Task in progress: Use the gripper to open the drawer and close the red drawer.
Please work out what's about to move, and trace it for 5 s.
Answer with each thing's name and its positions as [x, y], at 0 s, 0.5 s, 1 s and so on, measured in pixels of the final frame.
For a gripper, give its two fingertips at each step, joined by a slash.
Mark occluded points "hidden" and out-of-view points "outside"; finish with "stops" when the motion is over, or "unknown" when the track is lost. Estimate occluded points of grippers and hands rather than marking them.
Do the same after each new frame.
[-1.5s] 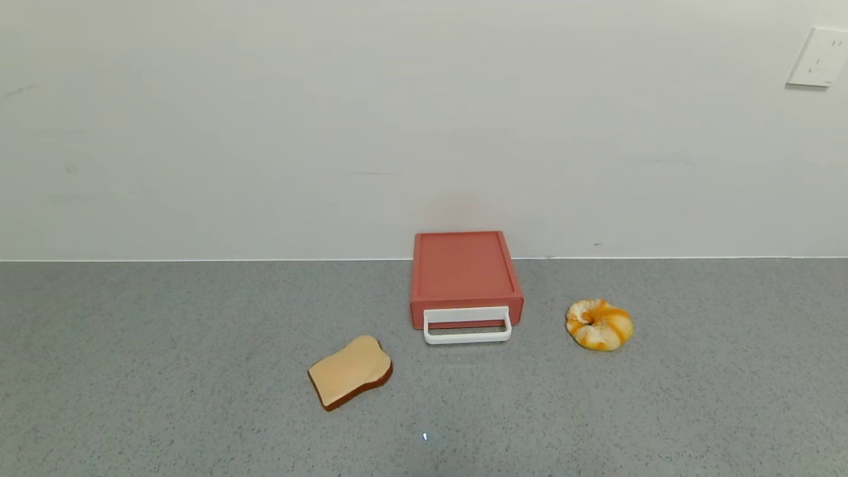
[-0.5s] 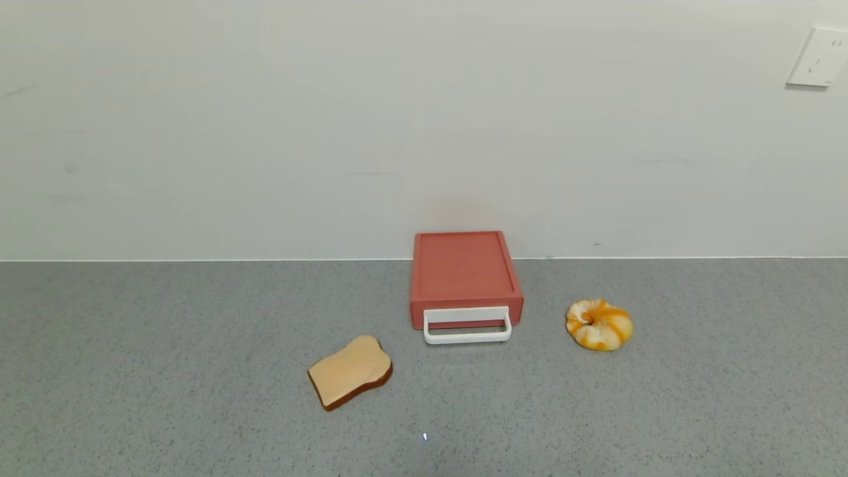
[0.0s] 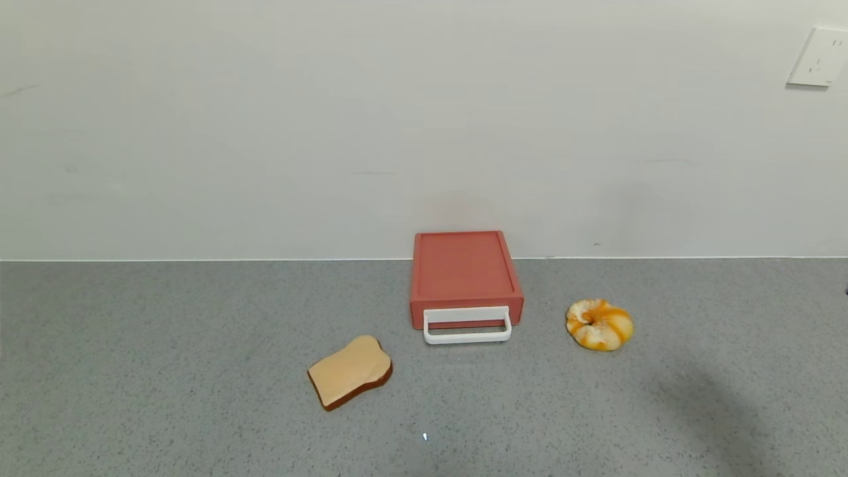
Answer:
robot's right gripper: [841, 282]/outside [632, 234]/[694, 224] [506, 262]/[555, 242] [457, 332]/[497, 294] [421, 357]/[461, 317] [407, 361]/[445, 322] [405, 361]/[443, 324] [403, 358]/[440, 322] [405, 365]/[441, 328] [403, 376]/[441, 339] [405, 394]/[445, 355]

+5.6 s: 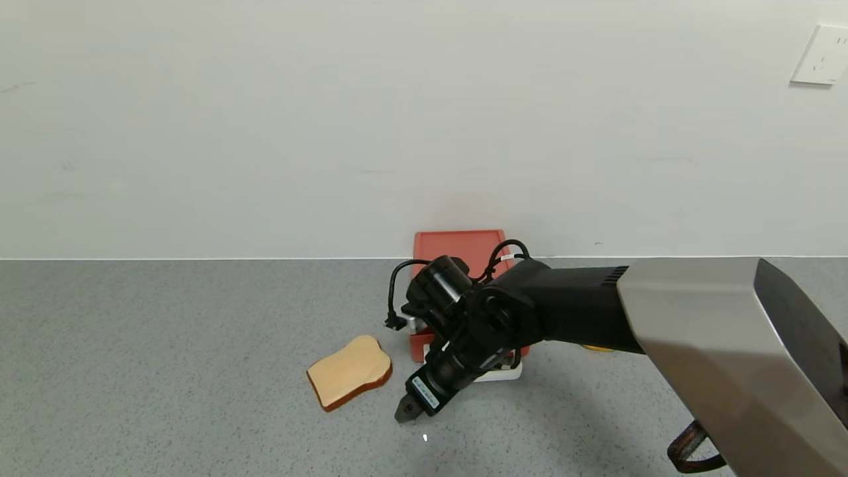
red drawer with white handle: [469, 315] [472, 331] [473, 347] [474, 357] [474, 367] stops
robot's right gripper: [400, 423]/[445, 382] [399, 447]/[447, 402] [395, 469]/[446, 419] outside/[448, 437] outside/[446, 438] outside/[450, 429] [429, 469]/[489, 407] [521, 403]/[577, 363] [599, 378]/[655, 353] [620, 391]/[678, 366] [603, 400]/[667, 384]

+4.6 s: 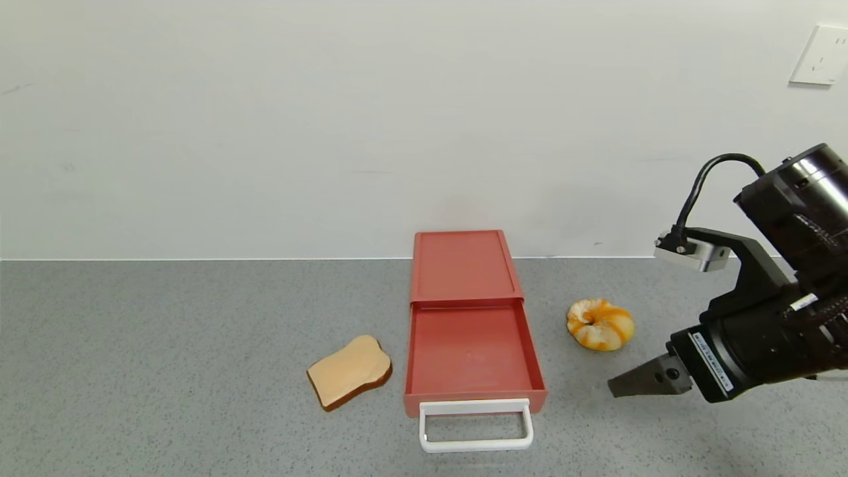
robot's right gripper: [615, 389]/[673, 367] [601, 406]/[666, 389] [586, 428]/[648, 407] [572, 448]/[637, 428] [536, 451]/[606, 434] [492, 444]/[563, 427] [469, 423]/[540, 411] [457, 437]/[531, 427] [444, 461]/[518, 450] stops

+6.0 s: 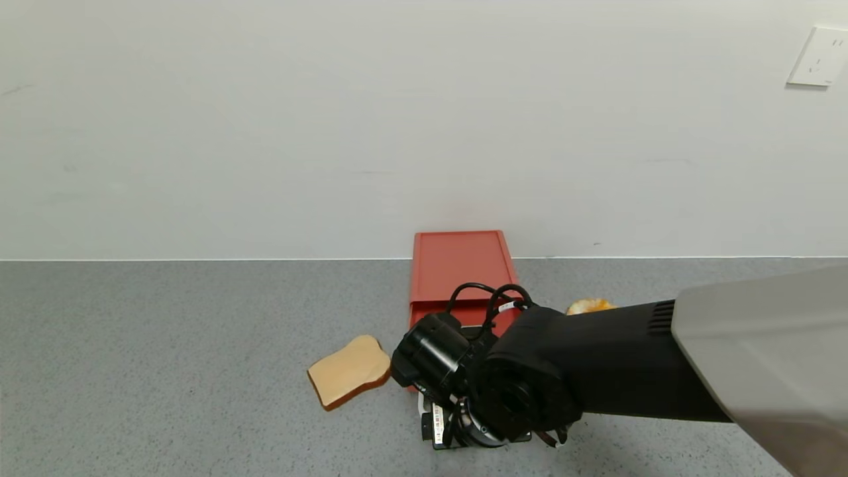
red drawer with white handle: [473, 348] [472, 333] [470, 322] [469, 312] [467, 301] [466, 292] stops
robot's right gripper: [441, 420]/[509, 414] [441, 406]/[507, 398] [441, 392]/[505, 384] [439, 378]/[501, 371] [440, 364]/[499, 358] [439, 352]/[497, 346] [438, 346]/[495, 340] [440, 345]/[497, 336] [460, 321]/[518, 301] [573, 269]/[633, 243] [739, 296]/[803, 261]

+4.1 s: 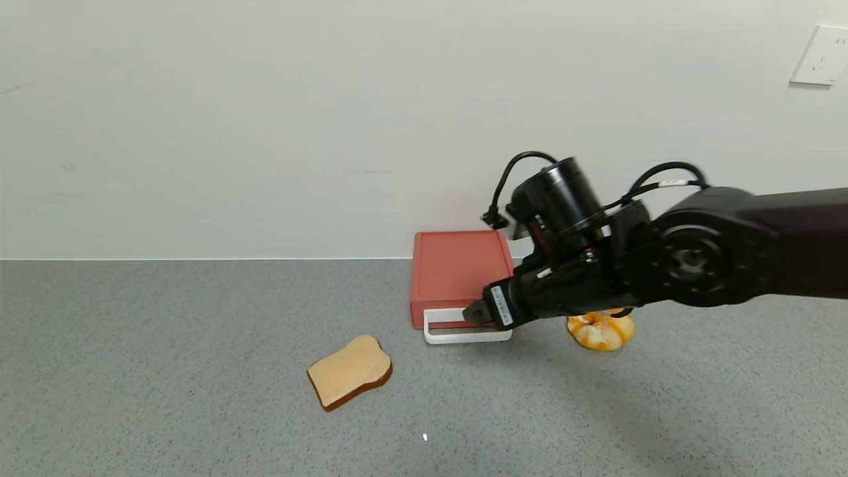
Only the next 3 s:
robot's right gripper: [469, 315]/[528, 293] [594, 262]/[655, 236] [766, 307]/[830, 270] outside outside stops

